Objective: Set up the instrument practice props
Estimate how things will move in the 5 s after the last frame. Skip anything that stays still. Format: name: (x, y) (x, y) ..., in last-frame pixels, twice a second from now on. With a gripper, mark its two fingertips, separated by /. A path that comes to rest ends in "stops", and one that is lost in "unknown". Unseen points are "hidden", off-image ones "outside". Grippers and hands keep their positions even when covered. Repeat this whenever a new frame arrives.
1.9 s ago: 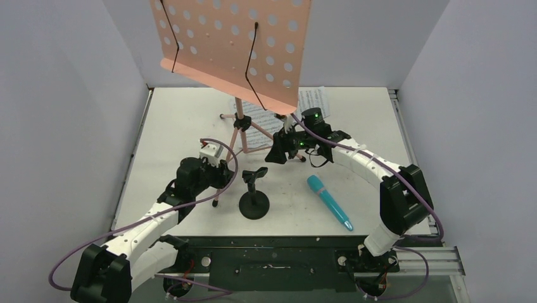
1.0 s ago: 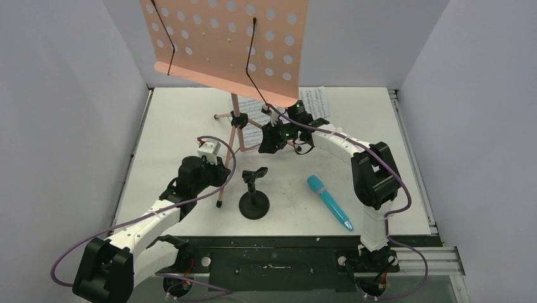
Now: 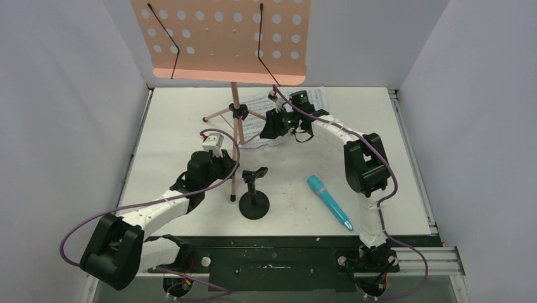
robot's left gripper: (235, 163)/(238, 163) (240, 156)/(243, 156) (241, 153)/(244, 153) (234, 147)/(246, 148) (210, 137)/(232, 143) (181, 144)/(209, 152) (184, 156)/(211, 160) (189, 156)/(215, 157) (190, 154)/(216, 155) stops
robot's right gripper: (261, 136)/(266, 133) (261, 130)/(266, 127) (264, 128)/(269, 125) (269, 130)/(280, 123) (279, 126)/(295, 115) (293, 139)/(313, 128) (296, 136)/(315, 136) (296, 126)/(310, 136) (279, 139)/(285, 143) (277, 139)/(282, 142) (278, 133)/(284, 137)

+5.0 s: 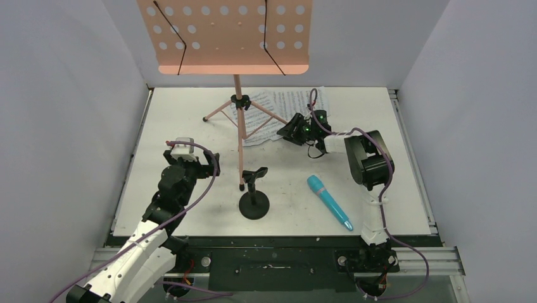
sheet music page: (260, 118) (259, 118) (263, 130) (274, 147) (285, 161) (291, 172) (281, 174) (281, 174) (281, 174) (280, 174) (274, 176)
robot's left gripper: (192, 153)/(218, 153) (192, 153)/(218, 153) (195, 152)/(220, 154) (202, 151)/(226, 153) (205, 150)/(229, 153) stops
robot's right gripper: (279, 133)/(284, 137) (284, 135)/(285, 136) (293, 144)/(294, 145) (305, 147)/(306, 147) (320, 160)/(321, 159) (326, 169)/(341, 163) (323, 156)/(345, 148) (307, 158)/(326, 153) (297, 159)/(308, 157) (287, 158)/(295, 157) (279, 159)/(283, 159)

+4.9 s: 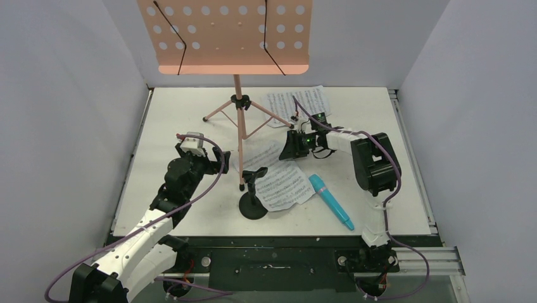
sheet music page: (274, 176) (272, 177) (278, 174) (298, 166) (310, 145) (309, 127) (298, 112) (286, 97) (279, 90) (277, 92) (275, 93)
robot's left gripper: (205, 148)/(229, 151) (205, 147)/(229, 150) (205, 146)/(229, 149) (206, 142)/(231, 145) (210, 135)/(234, 139) (217, 126)/(240, 133) (222, 120)/(244, 131) (233, 106)/(252, 126) (247, 96)/(259, 116) (263, 99)/(266, 107) (268, 100)/(269, 102)
robot's right gripper: (279, 159)/(285, 158) (276, 162)/(277, 162) (280, 160)/(281, 160) (297, 152)/(298, 152) (314, 133)/(315, 132) (320, 118)/(321, 117) (310, 104)/(311, 102) (309, 84)/(310, 82) (307, 84)/(308, 81) (304, 84)/(305, 82) (302, 85)/(303, 83)

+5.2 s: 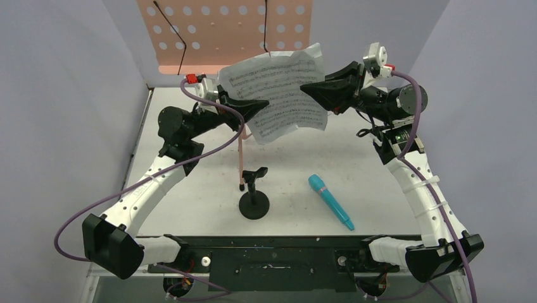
sheet music page: (274, 93) (268, 99) (257, 103) (244, 100) (230, 82) (211, 62) (198, 47) (200, 38) (201, 37) (204, 34) (206, 29)
robot's left gripper: (268, 99)/(268, 100) (262, 100)/(262, 101) (250, 112)/(250, 112) (239, 113)/(240, 114) (224, 96)/(225, 96) (208, 73)/(209, 73) (190, 49)/(192, 49) (197, 42)/(198, 42) (197, 42)/(198, 42) (199, 38)/(200, 38) (199, 32)/(200, 33)
robot's right gripper: (302, 85)/(303, 82) (299, 88)/(307, 70) (296, 86)/(309, 61) (296, 75)/(310, 50) (309, 43)/(325, 31) (317, 34)/(335, 30) (293, 30)/(312, 29) (274, 46)/(295, 42) (275, 47)/(293, 40) (262, 45)/(280, 40) (265, 29)/(280, 26)

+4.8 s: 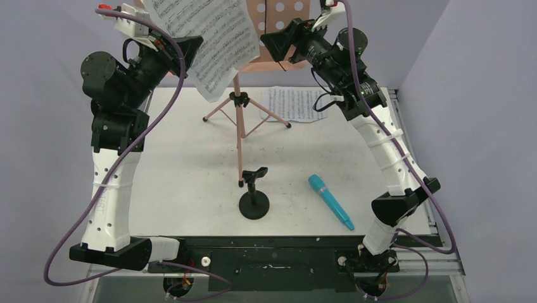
sheet music page: (206, 32) (207, 25) (207, 22) (209, 17) (210, 14) (215, 15) (223, 15) (236, 17) (253, 20) (262, 25) (257, 28)
robot's left gripper: (200, 36)/(201, 36) (200, 28)/(201, 28) (201, 24)/(203, 25) (199, 18)/(200, 19) (196, 10)/(197, 10) (198, 9)/(199, 10) (201, 9)/(203, 9) (222, 12)/(223, 13) (240, 16)/(241, 17) (251, 19)/(252, 20) (242, 18)/(252, 26)
robot's right gripper: (263, 36)/(282, 31) (260, 30)/(270, 28) (257, 30)/(263, 29) (258, 30)/(260, 29) (260, 32)/(262, 31) (256, 36)/(258, 35) (256, 39)/(257, 37) stops

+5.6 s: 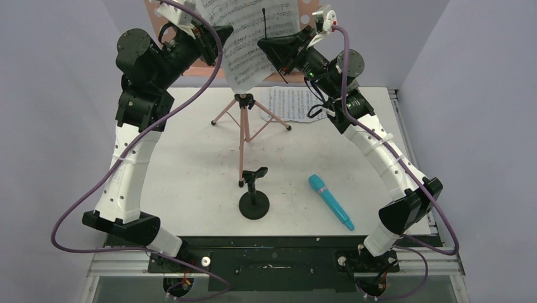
sheet music page: (249, 31) (262, 23) (269, 24) (266, 26) (268, 26) (271, 26) (271, 26) (271, 26) (273, 27) stops
robot's left gripper: (230, 25)/(232, 26) (242, 13)/(243, 14) (241, 10)/(249, 18) (226, 19)/(240, 29) (226, 30)/(235, 35) (234, 26)/(235, 26) (239, 23)/(240, 24) (233, 17)/(245, 26) (232, 17)/(245, 26) (235, 19)/(242, 24) (238, 5)/(239, 6)
robot's right gripper: (258, 42)/(260, 40) (258, 42)/(260, 40) (258, 42)/(260, 40) (258, 42)/(260, 40) (258, 42)/(260, 41) (258, 42)/(260, 40) (258, 42)/(260, 40) (260, 41)/(262, 40) (258, 43)/(265, 37) (257, 44)/(276, 28) (261, 43)/(282, 26)

